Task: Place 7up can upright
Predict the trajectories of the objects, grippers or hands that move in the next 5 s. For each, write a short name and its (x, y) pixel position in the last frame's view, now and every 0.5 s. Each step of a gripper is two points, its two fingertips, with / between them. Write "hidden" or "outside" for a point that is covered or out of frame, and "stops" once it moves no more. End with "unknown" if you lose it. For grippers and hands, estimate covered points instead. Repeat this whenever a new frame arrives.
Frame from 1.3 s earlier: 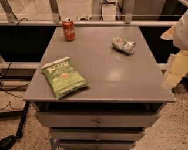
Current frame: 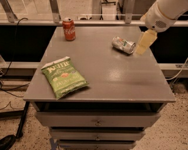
silver 7up can: (123, 45) (123, 45) (123, 45) (124, 45) (124, 45) (125, 44) (127, 40) (130, 34) (133, 35) (136, 38) (137, 42)
robot gripper with yellow fingers: (136, 55)/(141, 19) (127, 53)/(132, 22) (118, 50)/(124, 24) (112, 48)/(119, 27) (114, 48)/(120, 31) (115, 47)/(122, 35) (117, 42)/(124, 32) (120, 36)/(126, 27) (125, 36)/(129, 25) (129, 38)/(133, 27) (131, 42)/(134, 32)

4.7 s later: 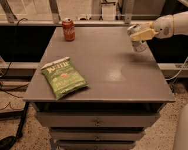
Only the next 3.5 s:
silver 7up can: (137, 38) (136, 43) (135, 48) (134, 50) (133, 51) stops
robot gripper with yellow fingers: (131, 38)/(134, 28) (131, 43)/(134, 33) (130, 48)/(134, 38) (130, 50)/(133, 40) (130, 52)/(133, 41) (138, 56)/(142, 38) (146, 60)/(150, 35) (152, 62)/(156, 33)

